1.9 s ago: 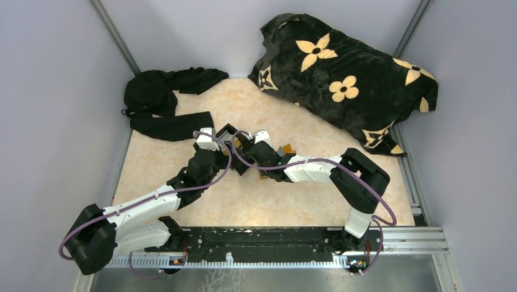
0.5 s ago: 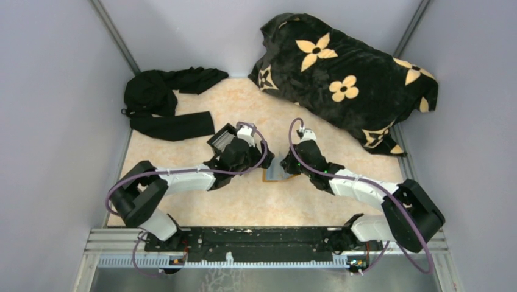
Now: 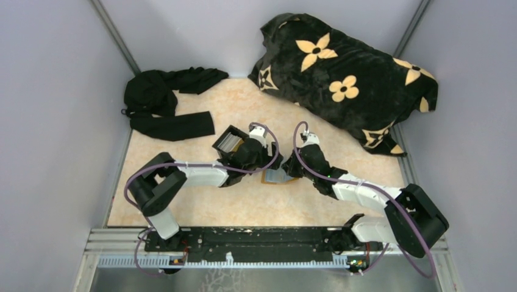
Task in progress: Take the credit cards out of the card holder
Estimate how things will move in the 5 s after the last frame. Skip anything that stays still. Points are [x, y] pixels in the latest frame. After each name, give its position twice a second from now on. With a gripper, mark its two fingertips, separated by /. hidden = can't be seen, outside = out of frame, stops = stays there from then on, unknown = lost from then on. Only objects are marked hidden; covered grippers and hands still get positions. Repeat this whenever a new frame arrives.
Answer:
orange card holder with blue sleeves: [280, 171] [281, 172] [283, 170] [284, 175] [285, 176] [285, 175] [285, 168] [274, 158] [271, 157] [271, 157] [276, 157]
black card box: [238, 149] [242, 150] [241, 150] [244, 151] [248, 152] [248, 153] [243, 152] [231, 150] stops
robot's left gripper: [266, 154]/[283, 158] [269, 154]/[286, 159] [266, 154]/[283, 158] [266, 152]/[283, 156] [269, 161]/[286, 166] [262, 158]/[280, 162] [252, 153]/[269, 155] [239, 149]/[256, 149] [240, 141]/[258, 141] [239, 141]/[258, 142] [246, 144]/[263, 145]
robot's right gripper: [283, 165]/[283, 165] [285, 166]/[285, 166] [286, 164]/[286, 164] [287, 167]/[288, 167] [287, 168]/[295, 168] [287, 165]/[295, 165] [287, 165]/[295, 165] [285, 164]/[295, 165] [281, 157]/[281, 157] [276, 158]/[276, 158] [294, 159]/[294, 159]

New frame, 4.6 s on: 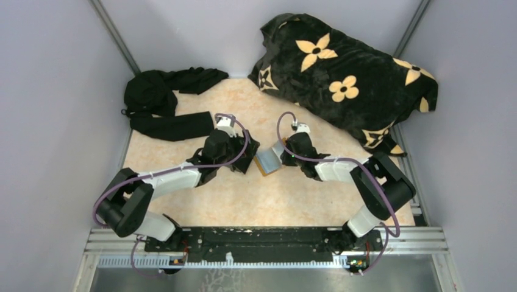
orange card holder with blue sleeves: [272, 157] [277, 157] [283, 157] [285, 157] [285, 158] [283, 158] [283, 158] [283, 158] [282, 158] [279, 156] [277, 156]
robot's left gripper: [240, 142]/[258, 143] [253, 146]/[270, 149] [269, 162]/[280, 163] [272, 162]/[280, 163] [278, 157]/[286, 156] [283, 148]/[293, 147] [287, 143]/[298, 142] [289, 144]/[300, 143] [289, 146]/[299, 146] [286, 147]/[296, 147] [277, 141]/[288, 139]
robot's right gripper: [282, 156]/[282, 156] [293, 158]/[293, 158] [288, 144]/[292, 145] [297, 146]/[299, 146] [296, 147]/[297, 147] [295, 150]/[295, 150] [306, 140]/[307, 140] [306, 151]/[306, 151] [303, 156]/[303, 156] [293, 156]/[293, 156] [293, 156]/[293, 156]

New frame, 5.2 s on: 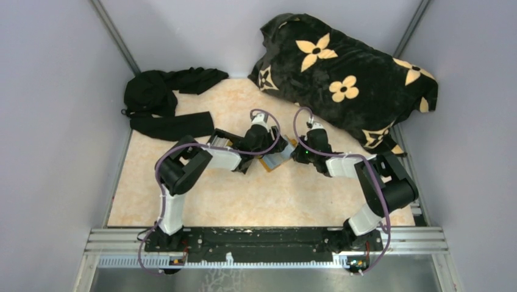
robot's left gripper: [276, 143]/[287, 142] [284, 138]/[295, 139] [284, 147]/[294, 147] [284, 146]/[295, 146] [287, 146]/[298, 145] [288, 146]/[299, 145] [288, 146]/[299, 145] [288, 145]/[299, 145] [279, 136]/[292, 137] [272, 157]/[283, 155] [273, 158]/[284, 155]
robot's right gripper: [291, 155]/[291, 155] [294, 156]/[294, 156] [292, 146]/[292, 146] [289, 147]/[289, 147] [296, 151]/[296, 151] [296, 166]/[296, 166] [289, 163]/[289, 163] [286, 162]/[286, 162] [301, 157]/[301, 157] stops

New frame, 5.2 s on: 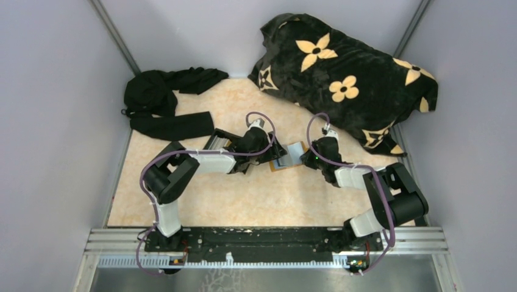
robot's left gripper: [276, 156]/[287, 153] [282, 150]/[293, 147] [283, 152]/[294, 149] [278, 140]/[290, 138] [278, 145]/[290, 143] [276, 147]/[288, 145] [274, 151]/[285, 150] [274, 151]/[286, 149] [267, 144]/[279, 143] [264, 140]/[276, 139] [268, 148]/[280, 147]
robot's right gripper: [301, 158]/[301, 158] [300, 158]/[300, 158] [300, 157]/[300, 157] [300, 158]/[300, 158] [303, 159]/[303, 159] [297, 157]/[302, 158] [298, 160]/[299, 160] [294, 156]/[294, 156] [286, 147]/[286, 147] [284, 148]/[284, 148] [292, 154]/[292, 155]

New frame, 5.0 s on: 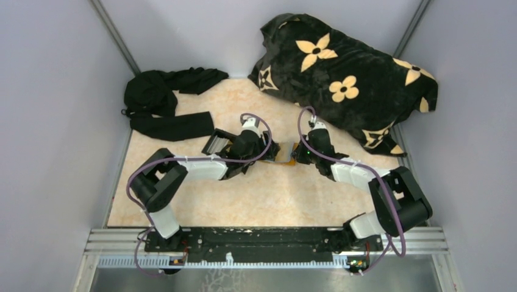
gold credit card: [284, 152] [284, 153] [283, 153] [282, 153] [281, 153] [279, 150] [273, 138] [260, 131] [242, 138] [229, 144] [229, 147]
robot's left gripper: [268, 148]/[279, 147] [273, 151]/[284, 150] [273, 152]/[284, 151] [276, 153]/[285, 152] [279, 154]/[279, 154] [276, 152]/[276, 152] [271, 140]/[271, 140] [255, 133]/[255, 133] [236, 134]/[236, 134] [228, 141]/[228, 141] [229, 147]/[229, 147]
robot's right gripper: [292, 154]/[292, 154] [299, 147]/[300, 148] [291, 154]/[291, 154] [289, 158]/[289, 158] [289, 158]/[289, 158] [288, 157]/[288, 157] [288, 157]/[288, 157] [283, 154]/[283, 154] [279, 151]/[279, 151] stops

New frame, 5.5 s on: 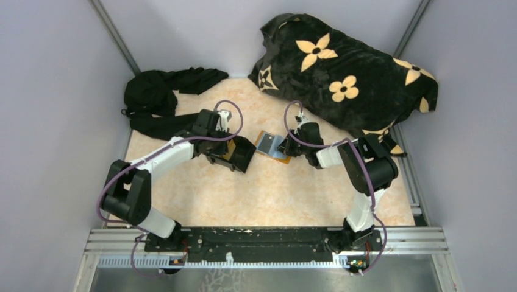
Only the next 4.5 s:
orange card holder with blue sleeves: [274, 147] [274, 147] [274, 147] [277, 148] [282, 151] [281, 151] [284, 152] [289, 155] [292, 157] [296, 160]
robot's left gripper: [227, 151]/[227, 151] [224, 152]/[226, 152] [215, 144]/[220, 145] [202, 125]/[224, 127] [216, 130]/[237, 130] [230, 131]/[248, 132] [246, 131]/[263, 133] [265, 143]/[276, 145] [278, 153]/[287, 155] [281, 154]/[288, 156]
robot's right gripper: [277, 149]/[277, 149] [277, 149]/[277, 149] [277, 149]/[277, 149] [285, 152]/[285, 152] [283, 137]/[283, 137] [280, 144]/[280, 144] [286, 148]/[286, 148] [293, 151]/[293, 151] [293, 152]/[293, 152] [294, 152]/[299, 153]

